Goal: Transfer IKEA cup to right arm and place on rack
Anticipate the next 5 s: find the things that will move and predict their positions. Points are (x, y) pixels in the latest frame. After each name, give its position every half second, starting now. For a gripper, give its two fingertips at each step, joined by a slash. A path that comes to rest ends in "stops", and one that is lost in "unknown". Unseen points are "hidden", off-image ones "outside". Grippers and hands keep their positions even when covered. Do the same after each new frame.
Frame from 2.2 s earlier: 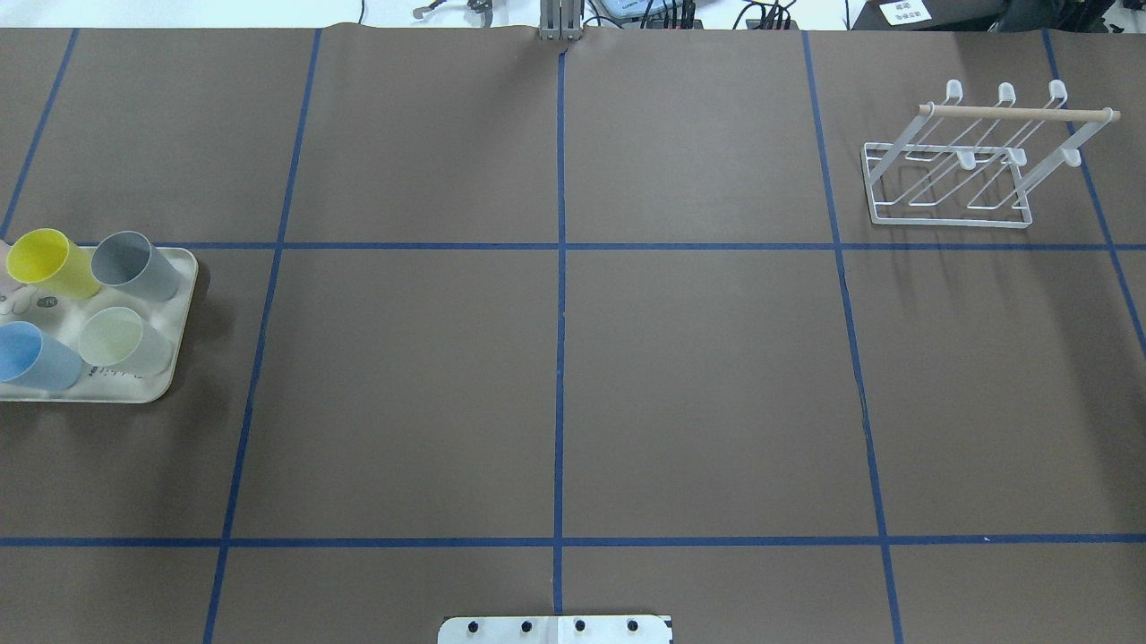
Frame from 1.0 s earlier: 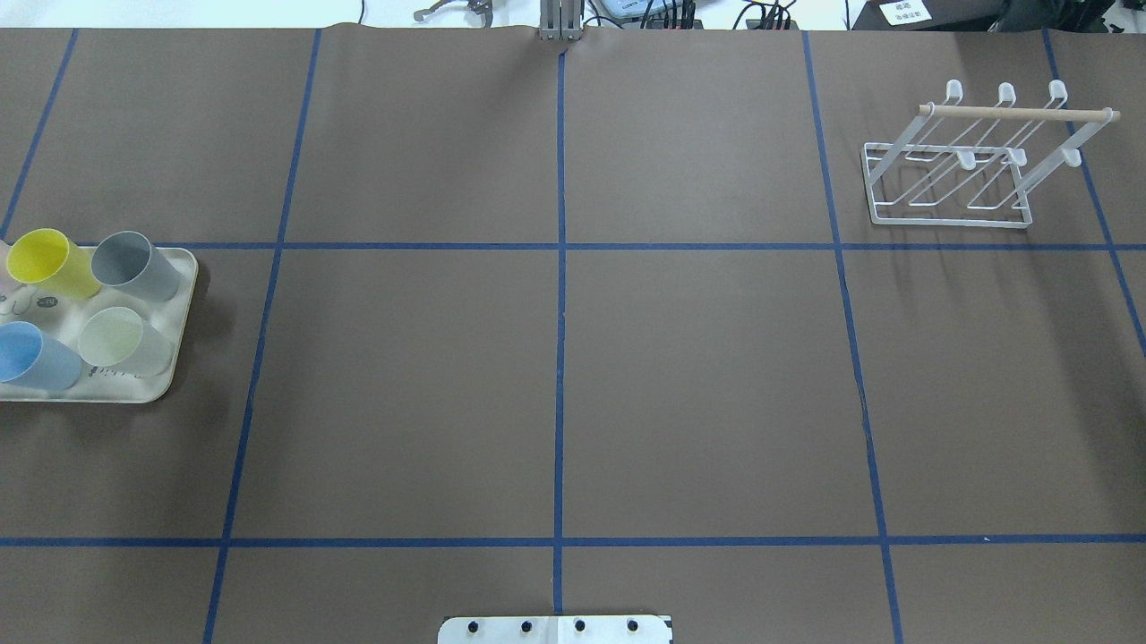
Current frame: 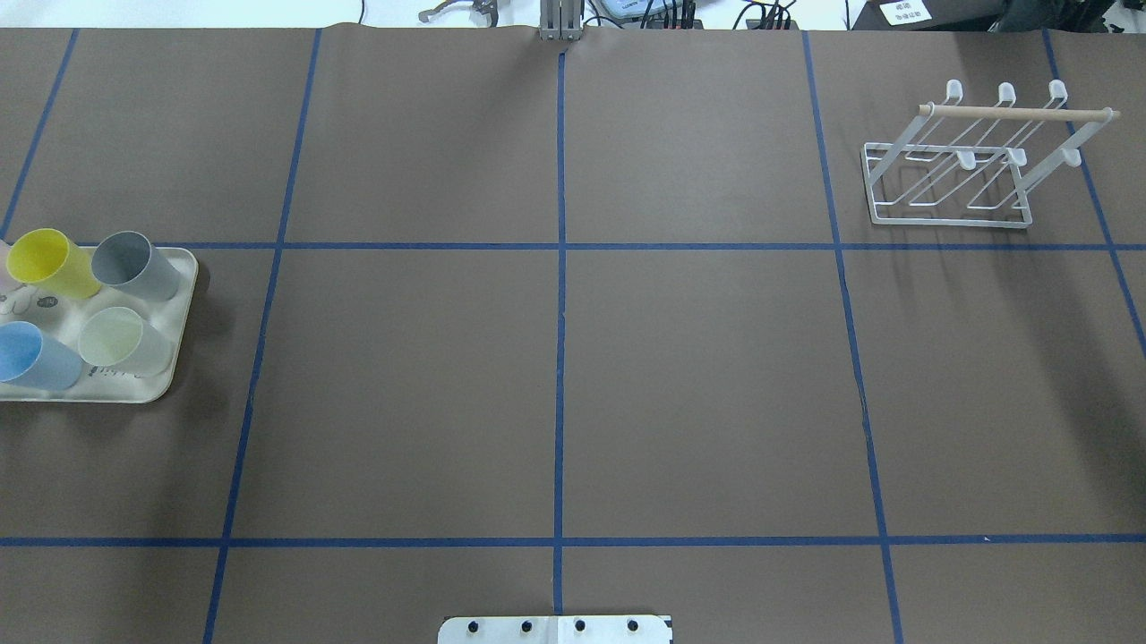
robot's right gripper: outside outside outside outside outside outside outside outside outside outside (1072, 124)/(1136, 132)

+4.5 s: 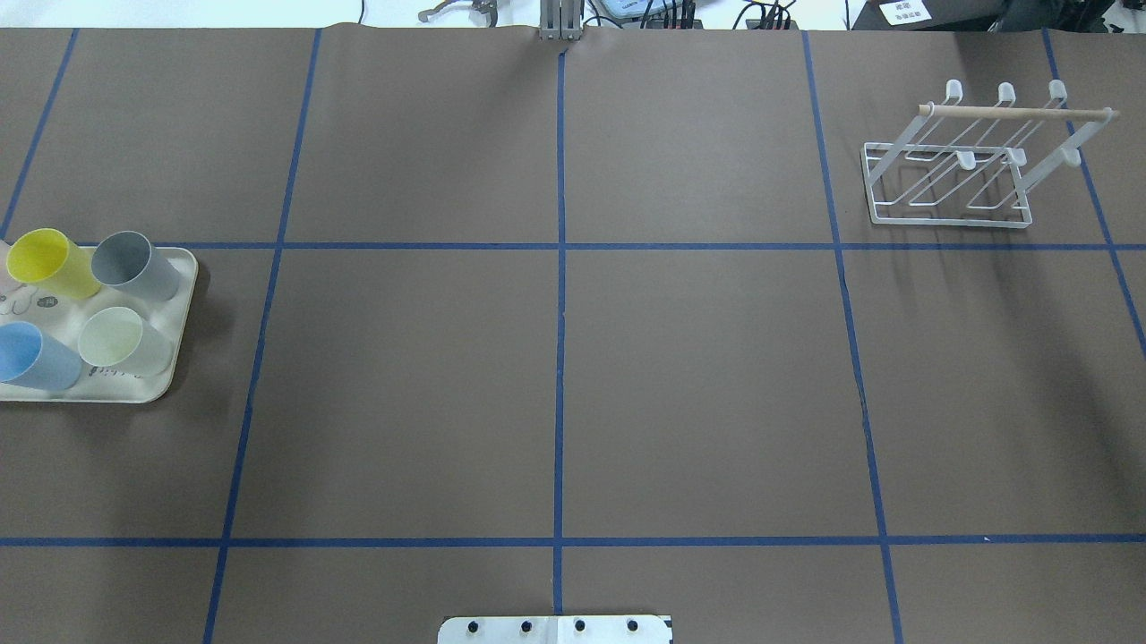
light blue cup: hidden hidden hidden (93, 153) (138, 130) (186, 114) (221, 115) (300, 129) (404, 150) (469, 169) (509, 173)
robot's left gripper: outside outside outside (53, 175)/(55, 173) (112, 153)/(113, 151) (171, 142)/(171, 140) (211, 157)/(210, 155) (296, 164)/(295, 162) (392, 195)/(391, 193) (461, 217)/(460, 216) (507, 217)/(506, 215)
robot's right gripper: outside (1080, 125)/(1144, 133) (891, 128)/(955, 143) (736, 157)/(795, 183) (636, 166)/(687, 206) (609, 141)/(648, 195) (595, 137)/(616, 201) (574, 130)/(589, 199) (568, 119)/(581, 191) (566, 122)/(579, 194) (560, 134)/(573, 205)

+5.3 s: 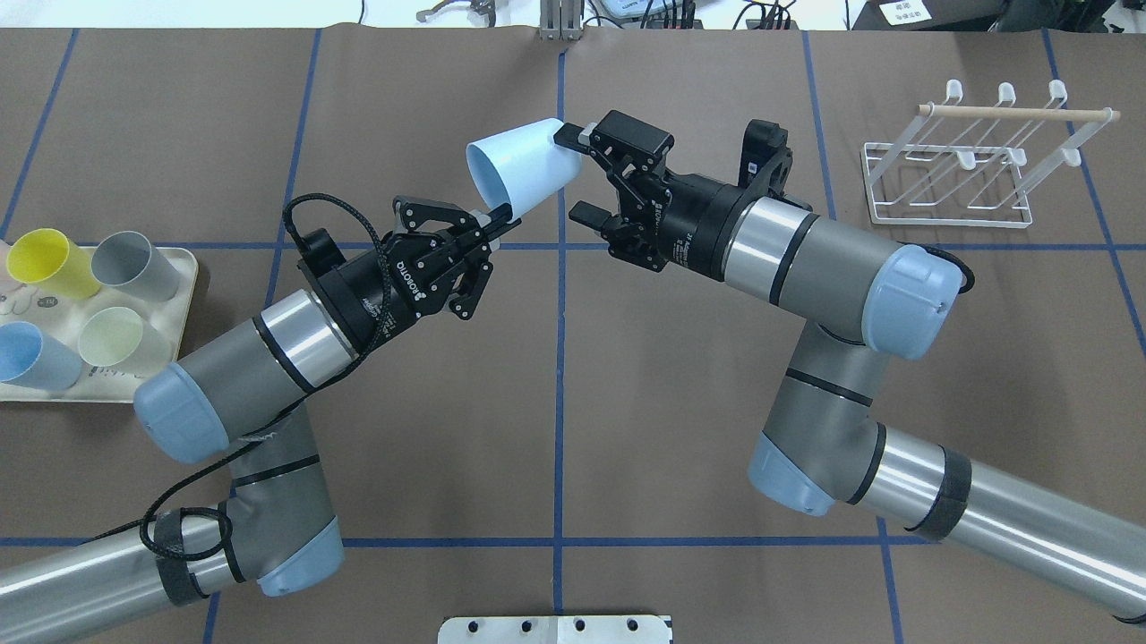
light blue cup: (523, 168) (531, 177) (540, 185) (548, 192) (555, 199) (557, 199) (563, 200) (560, 196) (592, 165) (677, 106) (761, 47)
robot's left gripper: (516, 212)/(515, 210) (525, 223)/(524, 222) (537, 231)/(536, 229) (546, 243)/(545, 242) (548, 243)/(547, 241) (550, 244)/(549, 242) (560, 242)/(559, 240) (556, 258)/(545, 224) (548, 281)/(521, 209) (542, 282)/(521, 213) (493, 244)/(496, 178)
robot's right gripper: (559, 135)/(572, 205) (555, 130)/(568, 201) (556, 132)/(570, 202) (556, 132)/(570, 202) (556, 134)/(569, 204) (556, 134)/(569, 204) (556, 134)/(569, 203) (554, 140)/(564, 190) (568, 122)/(577, 173) (641, 43)/(648, 94) outside/(748, 16)

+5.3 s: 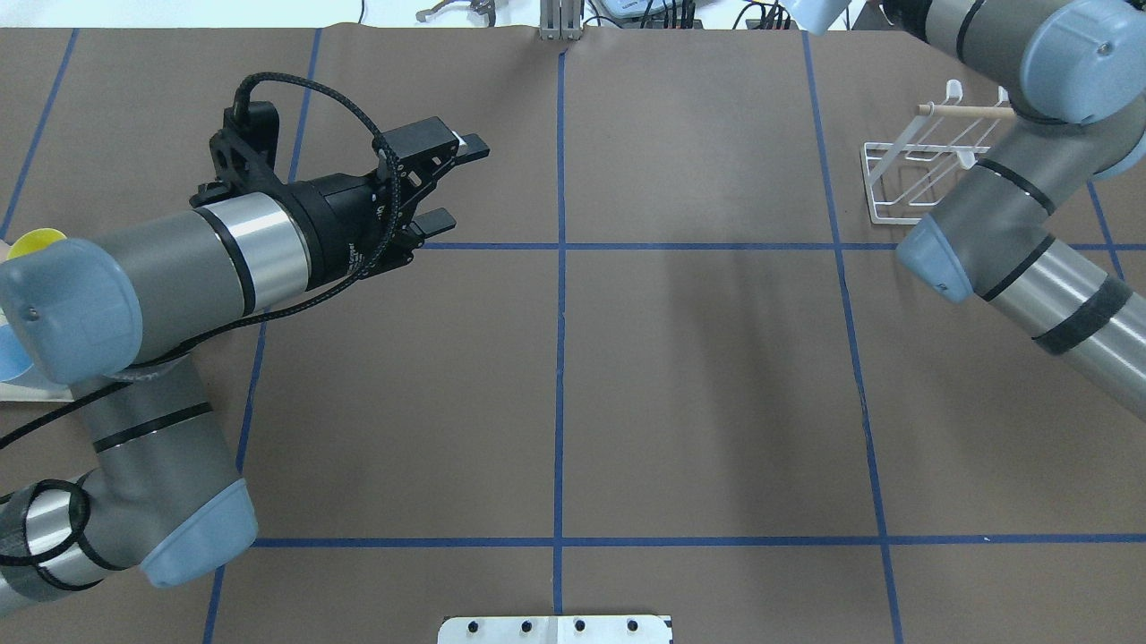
light blue cup: (815, 9) (951, 13) (1082, 17) (1098, 34) (1083, 44) (1072, 55) (1071, 62) (1070, 70) (1063, 80) (1050, 92) (1036, 103)
robot's left gripper: (456, 214)/(483, 148) (403, 209)/(454, 154) (390, 213)/(444, 160) (391, 217)/(445, 165) (391, 219)/(446, 168) (392, 220)/(446, 169) (393, 222)/(448, 172) (395, 222)/(449, 172) (397, 221)/(451, 171) (397, 221)/(452, 170) (386, 213)/(443, 164)
robot's right gripper: outside outside outside outside (1068, 1)/(1128, 3) (1057, 25)/(1115, 26) (1054, 35)/(1112, 36) (1053, 45)/(1111, 46) (1051, 50)/(1113, 50) (1043, 47)/(1123, 48) (1045, 7)/(1123, 12)

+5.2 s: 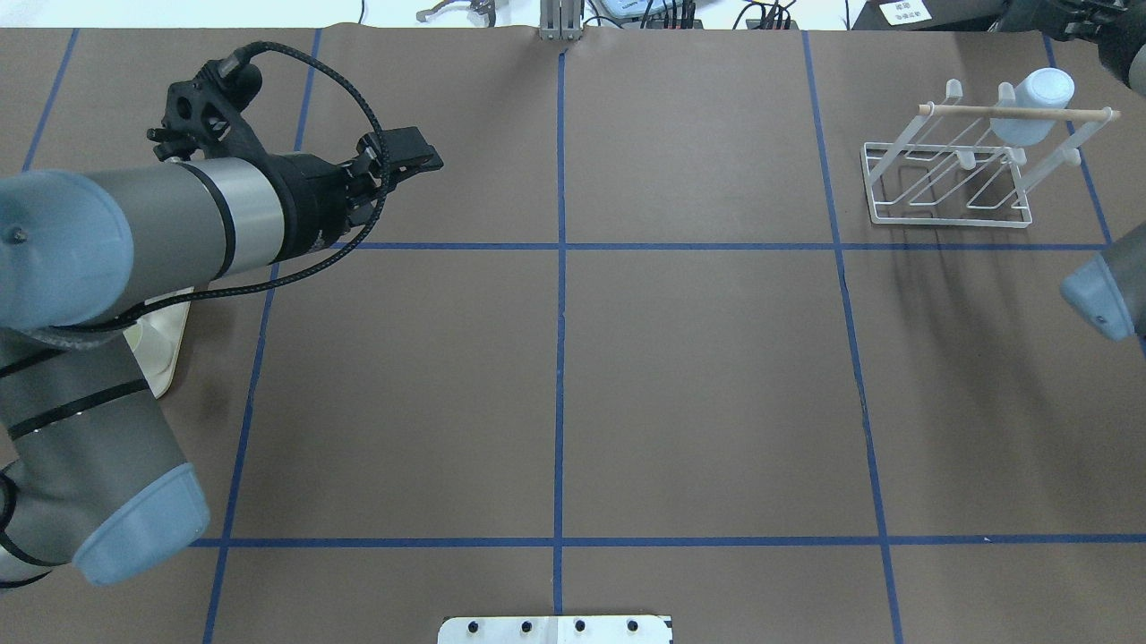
robot's left gripper: (362, 200)/(422, 154) (248, 162)/(322, 130) (72, 169)/(152, 156) outside/(15, 211) outside outside outside outside outside stops
robot's right gripper: (1045, 0)/(1122, 9) outside/(1080, 22) (884, 19)/(940, 64) (749, 76)/(802, 129) (683, 129)/(738, 179) (670, 144)/(726, 192) stops

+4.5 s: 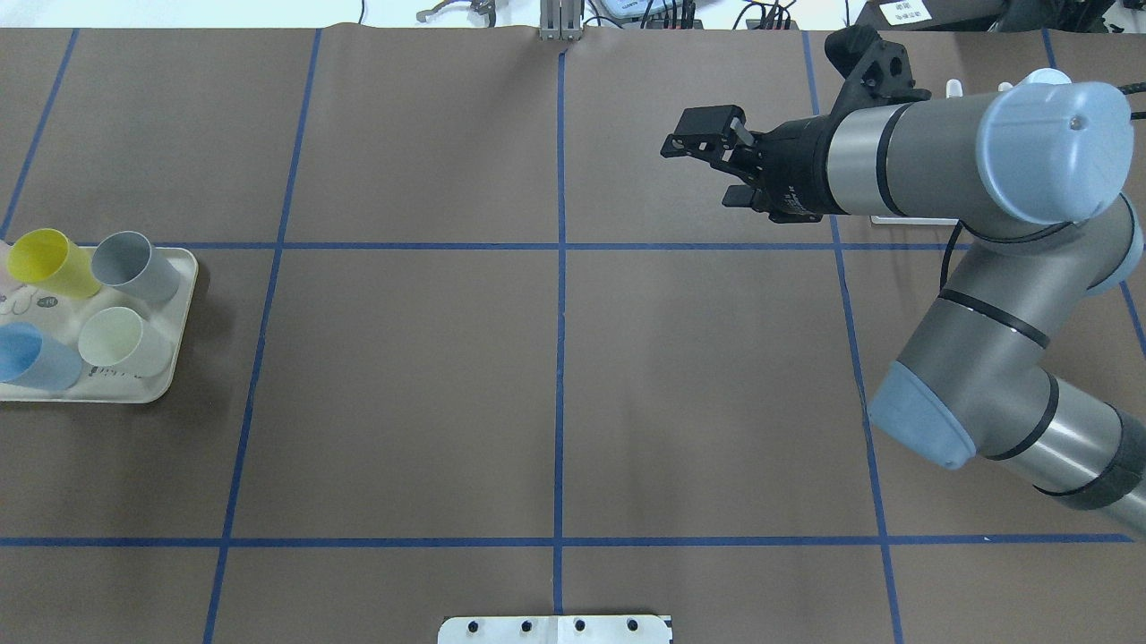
pink cup: (4, 270) (4, 270) (4, 270) (4, 270) (4, 270) (4, 270) (4, 270) hidden hidden (11, 125) (68, 117)
robot's left gripper: outside outside outside outside outside outside outside outside outside outside (73, 130)/(74, 128)

